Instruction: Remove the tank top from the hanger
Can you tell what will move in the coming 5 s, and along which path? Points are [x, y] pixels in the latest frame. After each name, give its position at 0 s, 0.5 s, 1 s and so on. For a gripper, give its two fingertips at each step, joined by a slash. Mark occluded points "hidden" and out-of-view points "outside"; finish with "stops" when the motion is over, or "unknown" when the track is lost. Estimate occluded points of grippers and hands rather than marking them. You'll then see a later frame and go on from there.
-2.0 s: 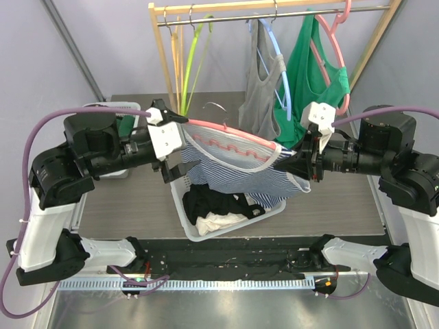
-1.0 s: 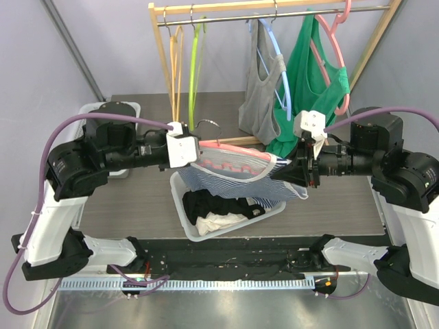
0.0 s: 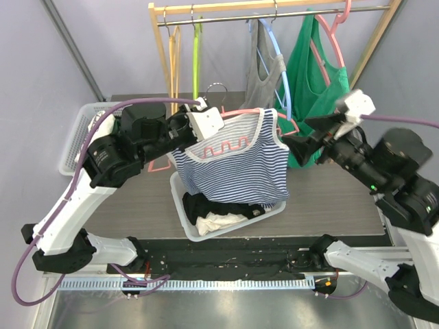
blue and white striped tank top: [235, 162] [234, 171] [234, 169] [233, 165] [233, 163] [233, 166] [233, 167] [233, 165] [237, 163] [244, 160] [240, 158]
pink hanger with wavy bar: [223, 134] [222, 146] [222, 145] [222, 140] [223, 141] [223, 143] [223, 144] [223, 144] [221, 145] [215, 138] [212, 127]
robot's left gripper: [206, 120]/[207, 123] [207, 130]/[208, 133] [205, 129]/[207, 131] [205, 124]/[206, 127] [207, 125]/[208, 128] [206, 128]/[208, 131] [207, 128]/[208, 131] [207, 129]/[208, 131] [205, 130]/[206, 133] [195, 121]/[196, 123] [189, 108]/[190, 111]
robot's right gripper: [284, 135]/[305, 119] [269, 137]/[286, 127] [268, 134]/[284, 125] [268, 147]/[281, 138] [262, 146]/[275, 138] [265, 146]/[281, 136] [261, 143]/[272, 137] [263, 137]/[263, 137] [291, 124]/[291, 124] [303, 128]/[303, 128] [297, 136]/[297, 136]

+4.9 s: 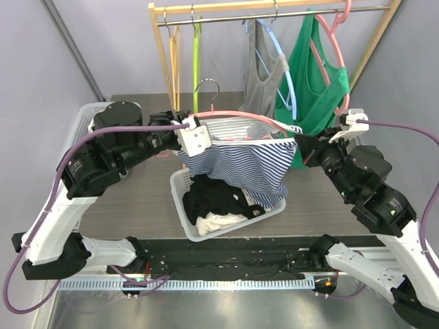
blue and white striped tank top: [241, 157] [236, 162] [231, 165] [226, 175] [226, 182] [227, 185] [227, 185] [228, 184] [227, 168] stops
pink hanger with wavy bar: [213, 128] [210, 125] [217, 118] [225, 129] [229, 147] [232, 161] [228, 162] [225, 164] [261, 136] [273, 136] [278, 143]
orange hanger: [174, 72] [175, 72] [176, 72] [176, 72] [176, 72] [176, 72] [176, 72] [176, 72] [186, 68] [183, 65] [179, 65]
lime green hanger: [196, 69] [196, 69] [196, 69] [196, 69] [196, 69] [196, 69] [196, 69] [196, 69] [207, 67] [210, 62] [209, 64]
robot's left gripper: [190, 111]/[191, 114] [182, 106]/[183, 109] [190, 107]/[191, 110] [212, 101]/[213, 103] [215, 130]/[215, 133] [218, 131]/[218, 134] [212, 132]/[212, 135] [206, 131]/[206, 134] [214, 101]/[224, 138] [210, 112]/[222, 133] [221, 110]/[232, 126]
robot's right gripper: [298, 134]/[298, 134] [292, 138]/[292, 138] [281, 152]/[301, 148] [302, 148]/[323, 134] [275, 155]/[290, 136] [267, 173]/[273, 156] [267, 173]/[273, 157] [269, 169]/[269, 168] [299, 146]/[302, 144] [317, 147]/[319, 145] [314, 159]/[316, 157]

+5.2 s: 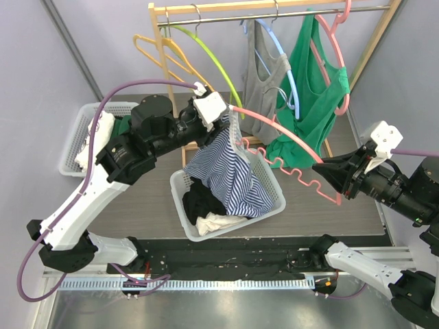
blue and white striped tank top: [229, 169] [226, 161] [224, 151] [223, 178] [224, 186] [225, 191] [224, 189] [218, 194] stops
pink hanger with wavy bar: [278, 146] [278, 148] [287, 163] [313, 150] [292, 118] [274, 96] [261, 81] [243, 66] [239, 66] [240, 60] [236, 62]
orange hanger: [178, 65] [179, 68] [176, 71] [181, 71] [184, 74] stops
robot's left gripper: [225, 114]/[230, 123] [218, 105]/[218, 105] [179, 94]/[179, 94] [207, 135]/[207, 135] [214, 174]/[214, 174] [216, 190]/[217, 193] [215, 191]/[215, 194] [207, 174]/[211, 197] [215, 163]/[222, 188] [222, 161]/[227, 188] [221, 155]/[224, 185]
robot's right gripper: [313, 161]/[316, 158] [311, 163]/[313, 160] [340, 183]/[342, 180] [362, 174]/[365, 172] [321, 134]/[324, 132] [298, 108]/[301, 107] [287, 93]/[290, 92] [266, 81]/[269, 80] [260, 80]/[263, 79] [261, 76]/[264, 74] [253, 77]/[256, 76]

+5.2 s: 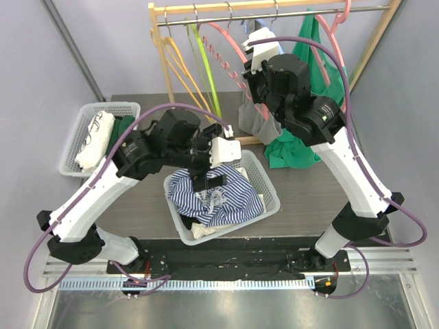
blue and white striped tank top: [215, 195] [215, 193] [215, 193] [215, 193] [215, 193] [226, 189] [238, 184] [237, 187] stops
pink hanger with wavy bar: [235, 63] [227, 62] [219, 60] [216, 61] [212, 63] [212, 65] [213, 68] [215, 68] stops
white laundry basket with black and cream clothes: [222, 197] [222, 197] [222, 197] [222, 197] [222, 197] [233, 194] [245, 191] stops
robot's left gripper: [219, 151]/[222, 183] [220, 130]/[225, 164] [220, 125]/[227, 160] [217, 131]/[225, 164] [217, 130]/[225, 163] [214, 125]/[222, 159] [213, 121]/[222, 156] [211, 118]/[221, 153] [207, 113]/[220, 147] [207, 115]/[220, 149] [206, 118]/[219, 152]
robot's right gripper: [251, 78]/[254, 76] [228, 83]/[234, 80] [248, 109]/[281, 95] [257, 163]/[284, 150] [230, 171]/[252, 160] [238, 169]/[256, 165] [257, 181]/[274, 181] [253, 150]/[279, 150] [252, 165]/[276, 158] [248, 162]/[271, 159] [246, 165]/[263, 163]

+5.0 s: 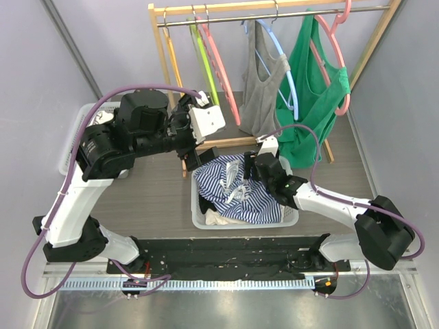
robot's left gripper: [206, 118]/[219, 152] [207, 119]/[219, 153] [208, 119]/[219, 153] [212, 119]/[223, 153] [212, 118]/[223, 152] [210, 117]/[221, 152] [203, 115]/[216, 150] [201, 115]/[214, 150] [198, 113]/[211, 149] [194, 110]/[209, 143] [192, 108]/[208, 140]
robot's right gripper: [246, 165]/[263, 163] [253, 164]/[254, 164] [259, 156]/[259, 156] [262, 190]/[262, 190] [260, 179]/[269, 179] [250, 171]/[250, 171] [240, 179]/[240, 179] [241, 182]/[246, 181] [244, 140]/[268, 133] [262, 78]/[298, 70] [275, 66]/[308, 59]

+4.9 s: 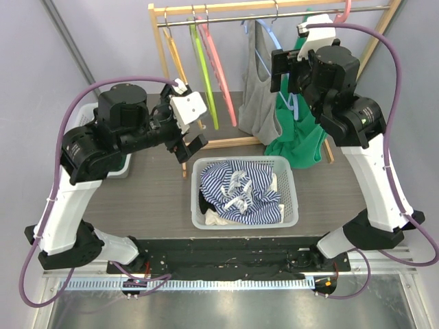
gray tank top: [262, 88] [262, 88] [265, 88] [267, 89] [260, 83] [257, 81] [265, 96] [278, 89] [293, 113] [296, 114] [296, 99]
light blue hanger: [276, 64] [276, 64] [286, 63] [289, 62] [275, 59] [271, 59] [285, 82] [318, 67] [343, 54] [353, 41] [354, 37]
robot's left gripper: [193, 108]/[209, 141] [189, 107]/[206, 140] [188, 107]/[206, 139] [190, 107]/[207, 139] [187, 106]/[205, 138] [183, 106]/[202, 138] [184, 106]/[202, 138] [185, 106]/[203, 138] [179, 106]/[198, 138] stops
robot's right gripper: [274, 69]/[309, 63] [274, 62]/[299, 58] [278, 65]/[281, 65] [283, 64]/[286, 63] [269, 60]/[272, 60] [264, 58]/[267, 58] [283, 89]/[286, 88] [307, 106]/[310, 104] [384, 97]/[388, 92] [341, 87]/[344, 83] [367, 77]/[370, 72]

